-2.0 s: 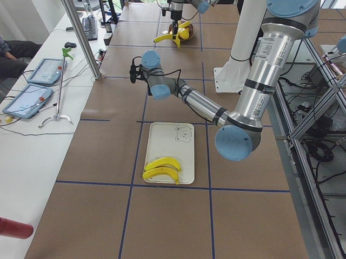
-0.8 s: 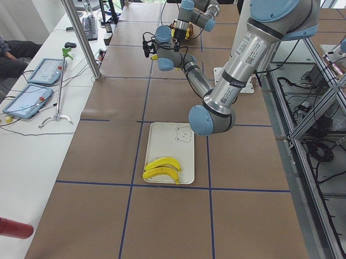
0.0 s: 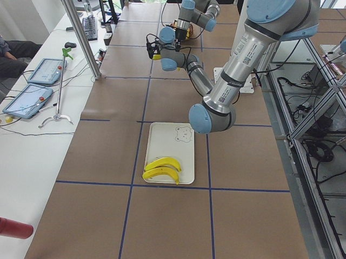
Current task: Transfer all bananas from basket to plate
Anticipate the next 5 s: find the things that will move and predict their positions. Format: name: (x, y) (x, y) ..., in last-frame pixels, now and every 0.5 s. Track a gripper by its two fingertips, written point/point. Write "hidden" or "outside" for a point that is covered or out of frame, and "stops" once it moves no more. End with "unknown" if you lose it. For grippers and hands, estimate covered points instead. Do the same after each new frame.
yellow banana: (168, 57) (168, 57) (164, 69) (160, 81) (161, 104) (165, 132) (164, 141) (164, 151) (163, 156) stops
robot's left gripper: (163, 62)/(162, 55) (163, 61)/(162, 57) (162, 64)/(161, 60) (155, 80)/(154, 75) (154, 107)/(152, 102) (160, 136)/(157, 131) (159, 155)/(156, 150) (158, 160)/(153, 151) (158, 150)/(152, 136) (157, 144)/(151, 130) (157, 143)/(151, 129)
robot's right gripper: (174, 61)/(174, 60) (175, 61)/(174, 60) (175, 60)/(174, 58) (176, 51)/(176, 49) (174, 44)/(174, 40) (176, 37)/(175, 31) (176, 31)/(174, 26) (176, 31)/(174, 25) (179, 29)/(177, 23) (184, 26)/(181, 21) (186, 26)/(181, 20)

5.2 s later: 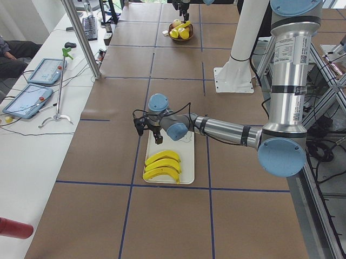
yellow banana: (183, 25) (183, 25) (183, 25) (182, 26) (180, 24) (178, 20) (175, 19) (171, 20) (169, 23) (170, 33) (172, 44)
robot's left gripper: (156, 143)/(151, 129) (157, 143)/(151, 129) (157, 142)/(151, 129) (157, 142)/(151, 128) (157, 142)/(151, 128) (157, 142)/(151, 128) (155, 137)/(150, 123) (154, 122)/(150, 108) (153, 100)/(150, 86) (154, 82)/(150, 68) (158, 72)/(153, 59)
robot's right gripper: (186, 28)/(182, 21) (189, 30)/(184, 23) (190, 31)/(185, 25) (189, 29)/(185, 25) (187, 27)/(184, 24) (186, 23)/(183, 20) (183, 21)/(181, 19) (179, 24)/(177, 21) (175, 26)/(173, 25) (173, 35)/(172, 35) (176, 48)/(175, 48)

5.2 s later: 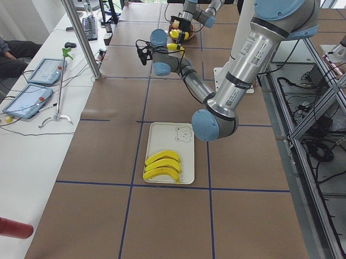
yellow banana: (172, 47) (173, 51) (173, 54) (173, 55) (173, 55) (173, 55) (173, 55) (173, 55) (173, 55) (168, 63) (164, 81)
robot's left gripper: (158, 69)/(152, 56) (159, 64)/(154, 51) (167, 64)/(162, 52) (170, 63)/(165, 52) (170, 62)/(166, 51) (171, 61)/(167, 51) (170, 59)/(168, 53) (170, 59)/(168, 52) (170, 59)/(167, 54) (164, 66)/(162, 61) (150, 80)/(147, 75)
robot's right gripper: (178, 51)/(177, 51) (180, 58)/(179, 59) (181, 59)/(179, 59) (181, 59)/(179, 59) (181, 59)/(179, 59) (181, 59)/(179, 59) (181, 58)/(180, 59) (181, 58)/(179, 59) (182, 56)/(179, 57) stops

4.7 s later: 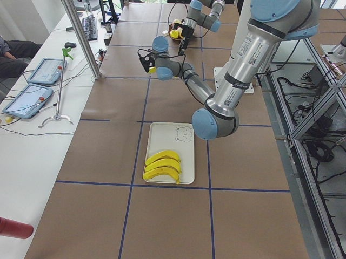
yellow banana: (164, 70) (164, 91) (163, 113) (163, 132) (164, 142) (164, 146) stops
robot's left gripper: (158, 73)/(155, 68) (147, 89)/(143, 84) (152, 114)/(148, 109) (159, 140)/(155, 136) (159, 149)/(155, 145) (158, 151)/(153, 145) (159, 153)/(154, 141) (152, 168)/(155, 153) (153, 180)/(159, 162) (158, 185)/(163, 166) (158, 186)/(163, 167)
robot's right gripper: (181, 57)/(179, 57) (180, 52)/(179, 50) (176, 47)/(176, 44) (172, 43)/(172, 38) (172, 41)/(172, 36) (173, 41)/(172, 36) (173, 38)/(172, 32) (174, 26)/(171, 20) (176, 13)/(172, 8) (179, 6)/(177, 2) (182, 5)/(181, 1)

